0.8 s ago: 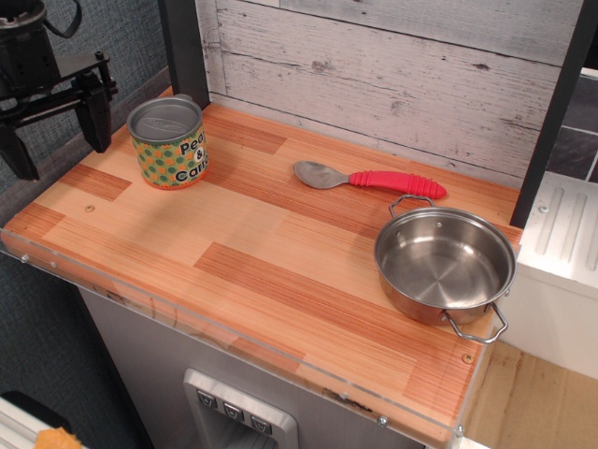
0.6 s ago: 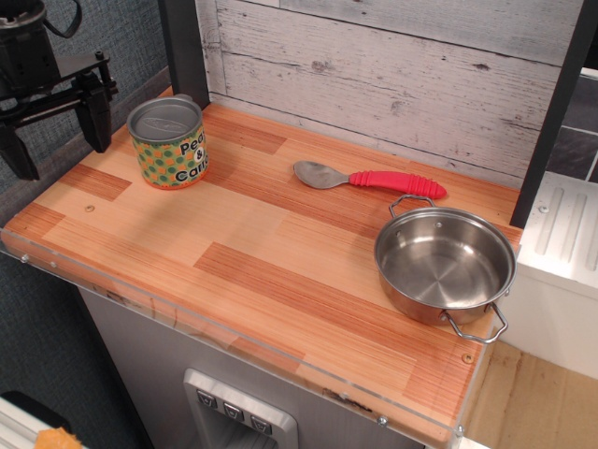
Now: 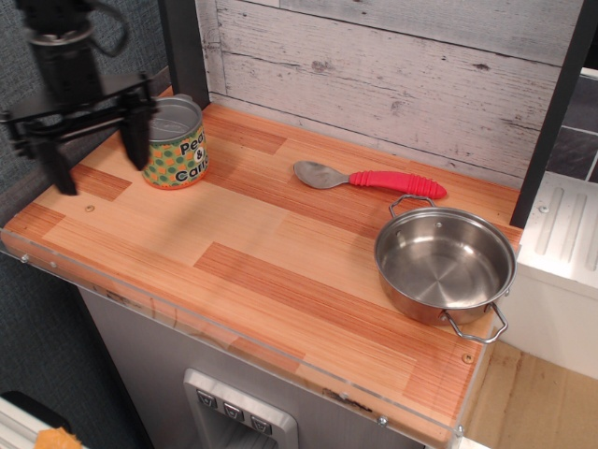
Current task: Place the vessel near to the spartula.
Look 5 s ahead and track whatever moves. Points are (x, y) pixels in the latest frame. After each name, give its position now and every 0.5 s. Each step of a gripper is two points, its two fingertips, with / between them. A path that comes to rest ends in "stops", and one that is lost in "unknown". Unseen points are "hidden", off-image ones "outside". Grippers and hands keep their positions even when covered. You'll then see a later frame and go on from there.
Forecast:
steel pot with two handles: (445, 266) (445, 266) (445, 266) (445, 266) (445, 266) (445, 264) (434, 247) (369, 233) (289, 232) (253, 235) (241, 241)
black robot gripper: (71, 194)/(141, 169) (170, 196)/(242, 174) (253, 228)/(326, 211) (337, 260)/(409, 249) (360, 275)/(415, 268) (369, 284)/(402, 279) (366, 272)/(382, 267) (306, 267)/(320, 258) (235, 271)/(248, 260) (200, 277)/(220, 262) (184, 286)/(214, 266)

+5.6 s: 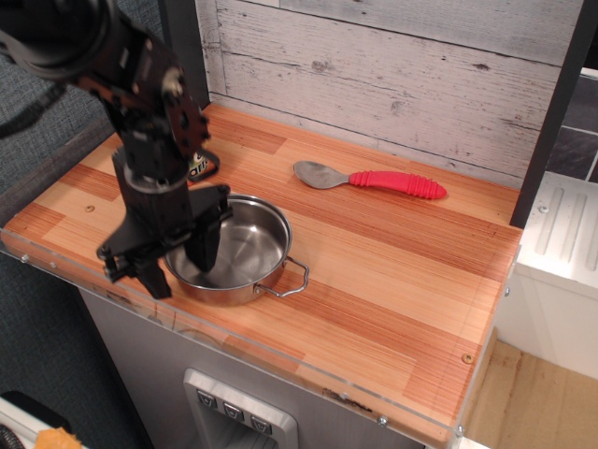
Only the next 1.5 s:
black robot gripper: (163, 297)/(206, 271) (189, 267)/(247, 245) (215, 236)/(288, 219) (274, 243)/(358, 235)

